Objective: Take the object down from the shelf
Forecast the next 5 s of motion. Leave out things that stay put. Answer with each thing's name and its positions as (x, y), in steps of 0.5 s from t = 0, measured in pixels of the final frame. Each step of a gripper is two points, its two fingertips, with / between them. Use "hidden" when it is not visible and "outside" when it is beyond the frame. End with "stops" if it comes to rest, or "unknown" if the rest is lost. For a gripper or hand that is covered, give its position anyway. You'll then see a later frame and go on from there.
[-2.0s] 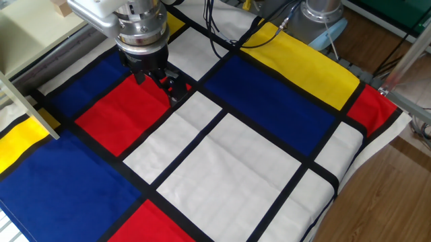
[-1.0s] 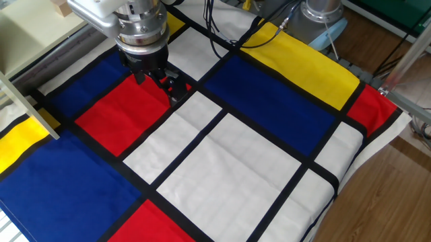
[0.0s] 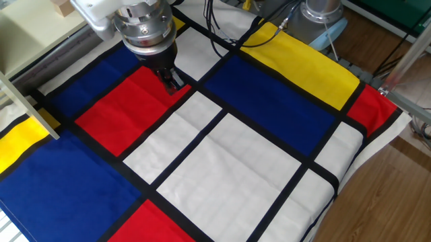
black robot gripper: (168, 92)/(172, 94) (168, 91)/(172, 93) (167, 87)/(170, 89) (166, 83)/(170, 85) (166, 81)/(170, 83) (169, 83)/(173, 85) (177, 83)/(180, 85) (174, 90)/(178, 92) (170, 107)/(174, 109) (170, 109)/(174, 111) (169, 112)/(172, 114)

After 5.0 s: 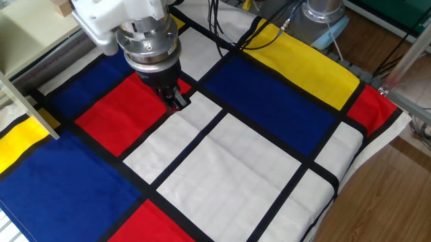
black robot gripper: (169, 112)/(172, 114) (168, 103)/(171, 105) (167, 94)/(170, 96) (166, 82)/(169, 84) (164, 82)/(167, 84) (155, 81)/(158, 83) (146, 52)/(150, 54) (131, 31)/(134, 33) (123, 15)/(126, 17) (122, 16)/(125, 17) (117, 16)/(120, 17)

